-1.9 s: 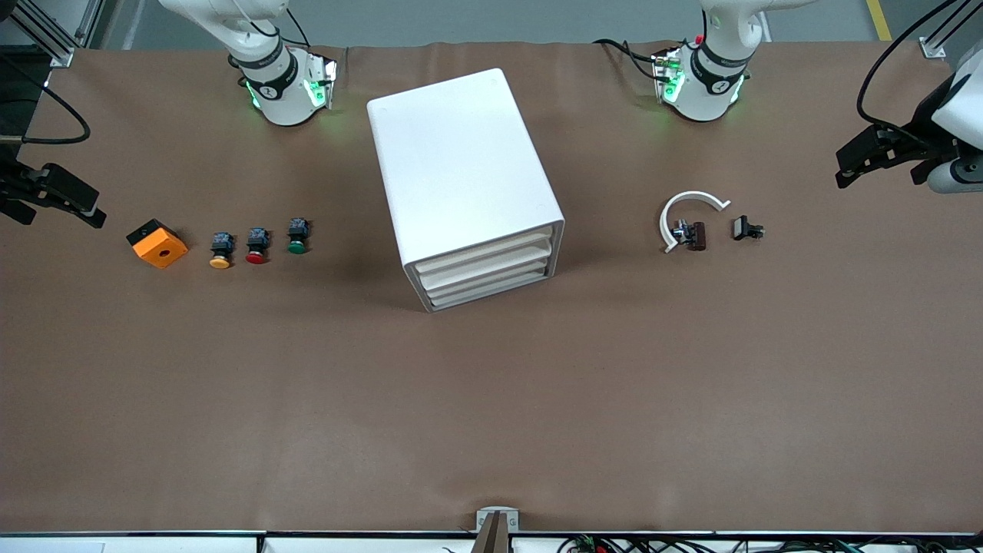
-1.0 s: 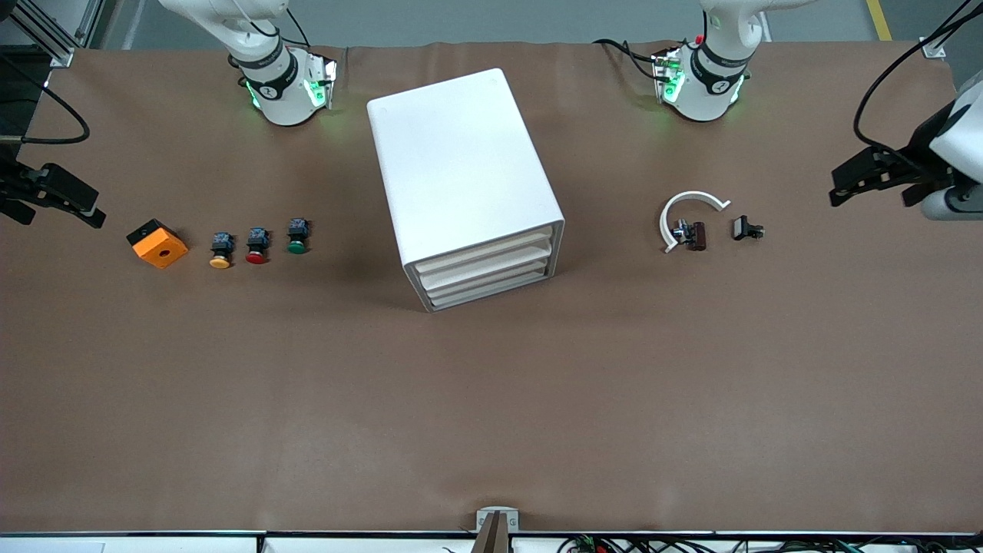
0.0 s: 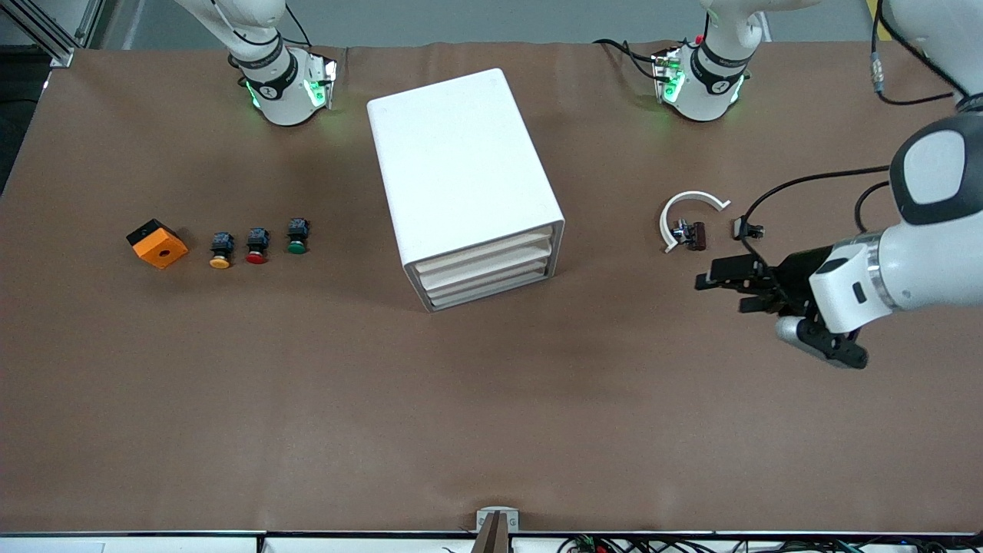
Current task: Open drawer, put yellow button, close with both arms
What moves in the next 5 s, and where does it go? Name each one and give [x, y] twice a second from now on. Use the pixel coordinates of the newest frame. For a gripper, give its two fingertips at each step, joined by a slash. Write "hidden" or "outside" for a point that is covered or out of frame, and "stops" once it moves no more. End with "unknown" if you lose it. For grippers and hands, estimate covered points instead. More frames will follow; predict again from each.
robot's left gripper: [697, 284]/[737, 305] [651, 297]/[671, 324] [641, 276]/[657, 306] [631, 269]/[652, 296] [593, 299]/[621, 287] [564, 326]/[586, 285] [550, 337]/[557, 282] [531, 327]/[531, 278] [534, 298]/[538, 253] [546, 284]/[553, 241] [522, 290]/[526, 251]
robot's right gripper: outside [18, 252]/[69, 259] [125, 281]/[170, 282] [160, 284]/[202, 277] [175, 274]/[213, 268] [190, 255]/[226, 250] [194, 245]/[230, 240] [199, 240]/[235, 235] [204, 239]/[237, 234] [217, 240]/[233, 238] [215, 248]/[231, 245]

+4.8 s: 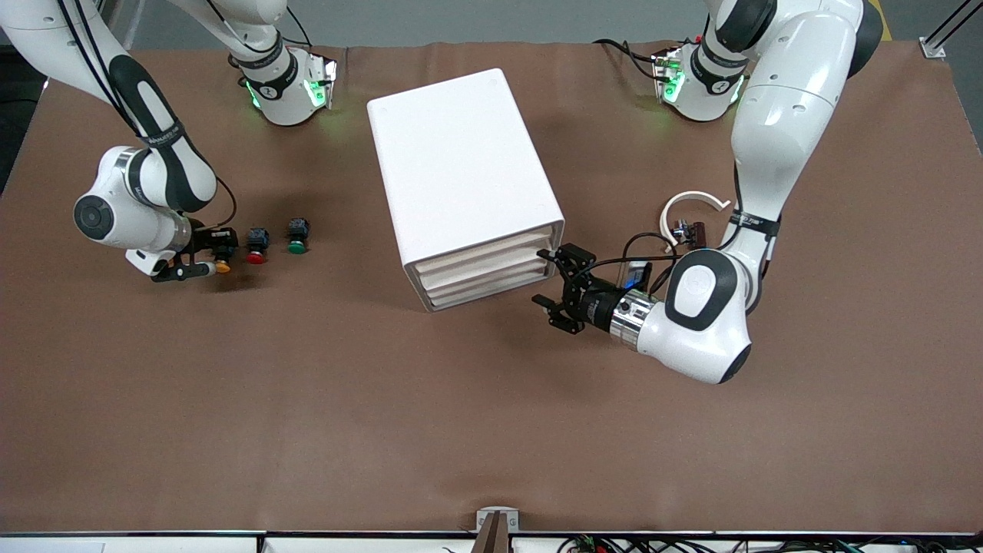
yellow push button: [221, 253] [217, 253] [212, 253] [242, 249] [272, 244] [317, 240] [363, 238] [398, 256] [428, 276] [453, 289] [472, 295]
white drawer: [464, 174] [464, 174] [464, 174] [464, 174] [464, 174] [467, 187] [471, 201] [478, 223] [484, 241] [487, 250] [488, 255]
robot's left gripper: [534, 294]/[539, 252] [509, 279]/[512, 244] [497, 268]/[500, 240] [492, 254]/[493, 241] [492, 251]/[493, 244] [494, 257]/[495, 250] [505, 286]/[506, 278] [512, 307]/[513, 299] [518, 330]/[518, 323] [521, 347]/[521, 340] [538, 375]/[537, 332]
robot's right gripper: [217, 244]/[233, 241] [204, 251]/[221, 247] [201, 248]/[219, 239] [215, 245]/[233, 233] [252, 246]/[270, 231] [286, 241]/[305, 227] [348, 237]/[370, 226] [397, 242]/[420, 234] [421, 266]/[445, 259] [441, 286]/[464, 278] [463, 288]/[485, 276]

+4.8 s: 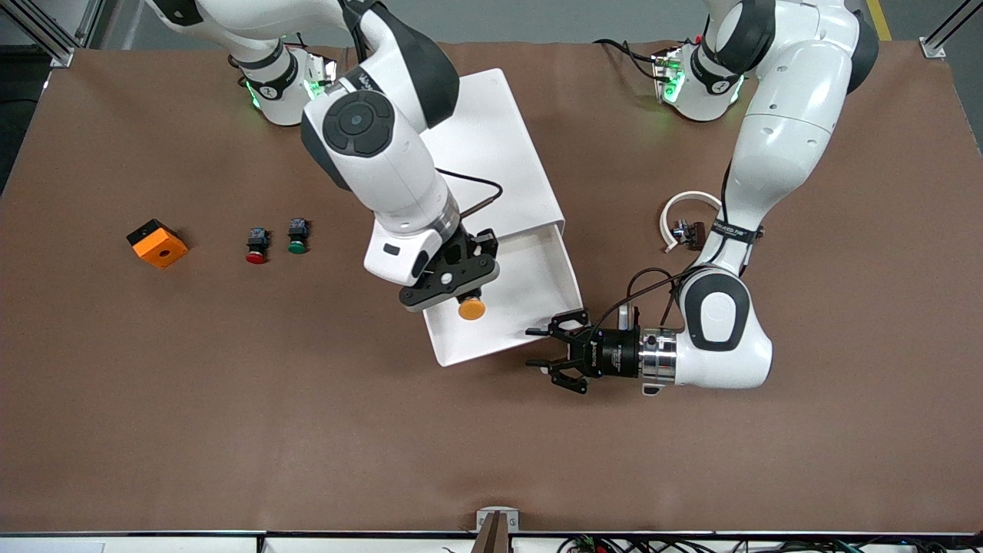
yellow push button: [468, 296] [478, 294] [486, 292] [488, 294] stops
robot's left gripper: [527, 361]/[526, 333] [572, 395]/[569, 341] [637, 421]/[627, 364] [682, 423]/[670, 364] [743, 391]/[756, 347] [780, 321]/[832, 302] [810, 278]/[871, 268] [808, 253]/[871, 245] [788, 218]/[848, 212] [776, 214]/[837, 209] [801, 218]/[861, 211]
robot's right gripper: [459, 289]/[481, 279] [465, 282]/[483, 267] [467, 298]/[483, 280] [472, 302]/[486, 284] [483, 295]/[496, 277] [475, 299]/[488, 282] [471, 302]/[487, 282] [462, 311]/[492, 272] [469, 303]/[505, 268] [459, 278]/[504, 248] [388, 218]/[443, 194]

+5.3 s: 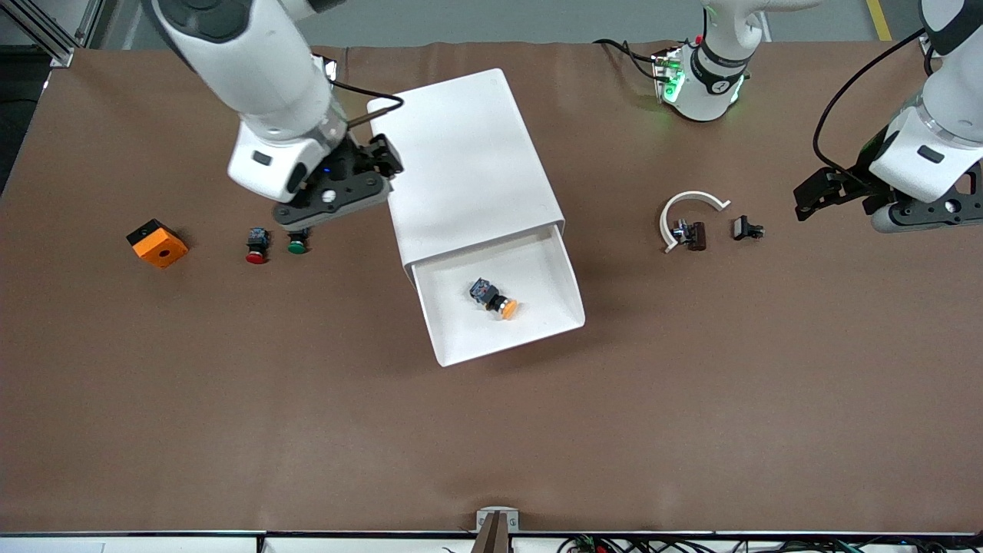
yellow push button: [493, 300] [493, 300] [493, 300] [493, 300] [493, 300] [489, 285] [482, 258] [479, 246] hidden hidden hidden
white drawer: [488, 255] [488, 255] [488, 255] [488, 255] [488, 255] [484, 240] [476, 213] [471, 198] [468, 188] [465, 178] [464, 174]
robot's left gripper: [800, 216]/[861, 210] [759, 241]/[821, 240] [627, 321]/[682, 321] [556, 373]/[605, 377] [517, 372]/[563, 370] [489, 345]/[534, 338] [481, 311]/[526, 303] [468, 298]/[512, 289] [460, 288]/[503, 278] [456, 277]/[499, 266] [451, 271]/[493, 260]
robot's right gripper: [331, 207]/[389, 186] [232, 196]/[291, 179] [141, 200]/[200, 192] [74, 199]/[135, 197] [54, 203]/[119, 203] [43, 207]/[108, 208] [43, 207]/[109, 208] [43, 207]/[109, 208] [43, 207]/[109, 208] [41, 214]/[108, 214] [42, 215]/[104, 215]

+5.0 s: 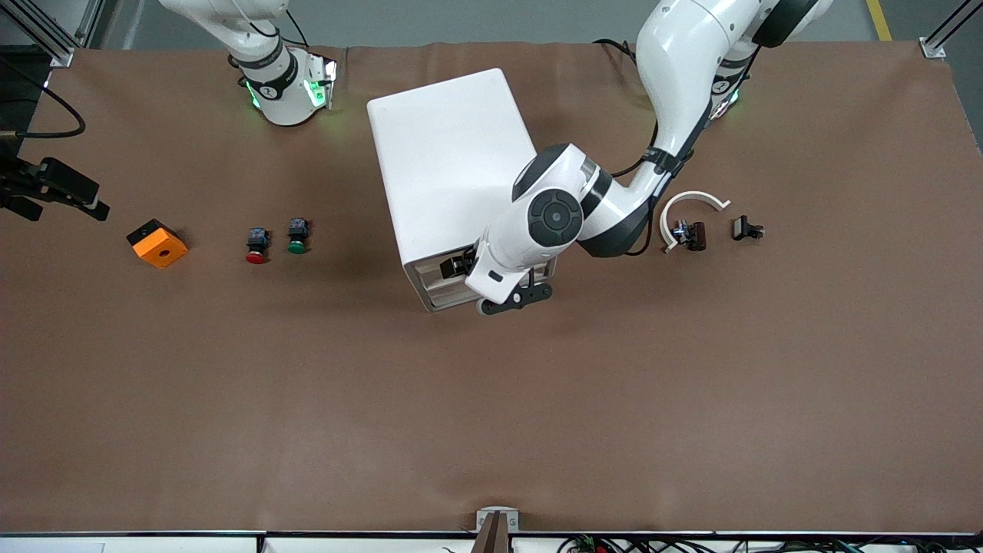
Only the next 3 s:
robot's left gripper: [451, 271]/[493, 260] [471, 293]/[514, 281] [600, 329]/[649, 310] [724, 309]/[778, 286] [808, 248]/[872, 231] [823, 198]/[889, 186] [834, 184]/[900, 175]
robot's right gripper: [42, 215]/[104, 215] [21, 205]/[88, 198] [43, 187]/[107, 186] [25, 149]/[95, 148] [25, 149]/[94, 149] [28, 151]/[96, 151] [41, 153]/[107, 152]

